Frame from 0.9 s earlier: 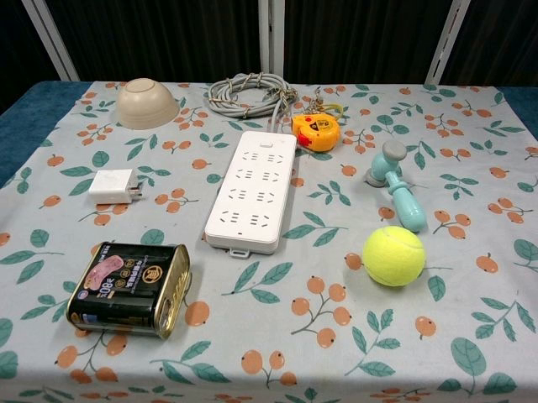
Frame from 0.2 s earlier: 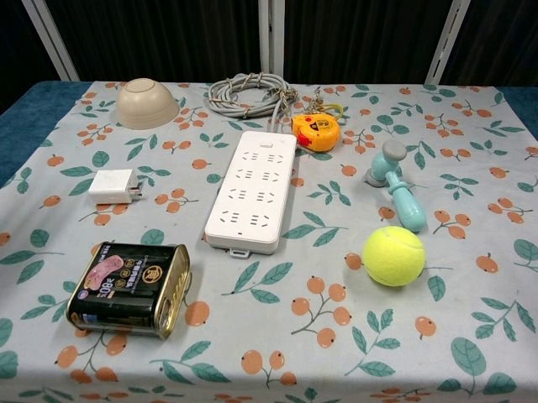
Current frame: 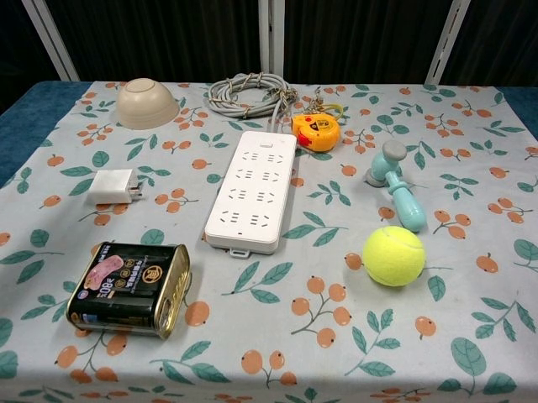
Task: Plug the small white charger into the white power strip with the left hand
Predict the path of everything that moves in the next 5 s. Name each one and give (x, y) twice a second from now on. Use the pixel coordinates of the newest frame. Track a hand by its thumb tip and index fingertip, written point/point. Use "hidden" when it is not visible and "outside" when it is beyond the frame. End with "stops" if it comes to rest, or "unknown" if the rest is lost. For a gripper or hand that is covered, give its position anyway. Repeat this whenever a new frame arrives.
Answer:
small white charger: (113, 186) (113, 186) (113, 186) (112, 181) (107, 174) (108, 174) (107, 174) (98, 167) (100, 165) (109, 168) (112, 171)
five-fingered robot hand: outside (98, 222)/(143, 149) (85, 238)/(126, 169) (86, 229)/(122, 166) (88, 216)/(111, 154) (111, 192)/(118, 153) (104, 190)/(109, 155) (90, 180)/(100, 150) (88, 174)/(104, 149) (98, 173)/(119, 153) (102, 178)/(120, 151)

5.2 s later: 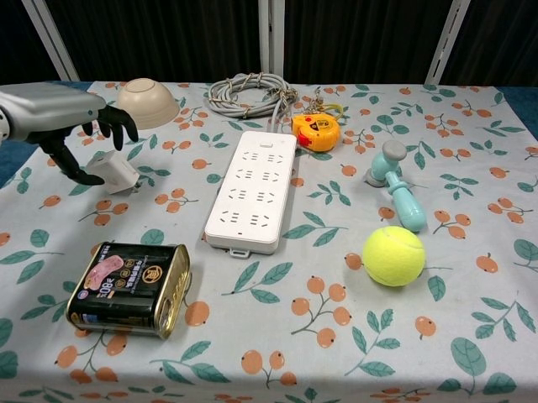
small white charger: (113, 172) (113, 172) (113, 171) (122, 148) (171, 128) (212, 133) (234, 147) (239, 152) (238, 153) (234, 156) (237, 160)
five-fingered robot hand: (103, 181)/(119, 149) (112, 183)/(124, 150) (114, 179)/(125, 158) (125, 155)/(137, 136) (176, 135)/(187, 116) (217, 140)/(229, 121) (239, 155)/(250, 134) (244, 161)/(255, 139) (243, 161)/(255, 140) (239, 165)/(251, 144) (242, 169)/(255, 148)

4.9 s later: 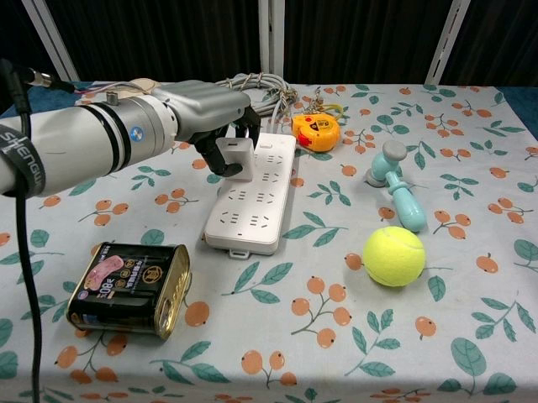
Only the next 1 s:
five-fingered robot hand: (241, 168)/(254, 147) (244, 174)/(257, 151) (235, 190)/(250, 143)

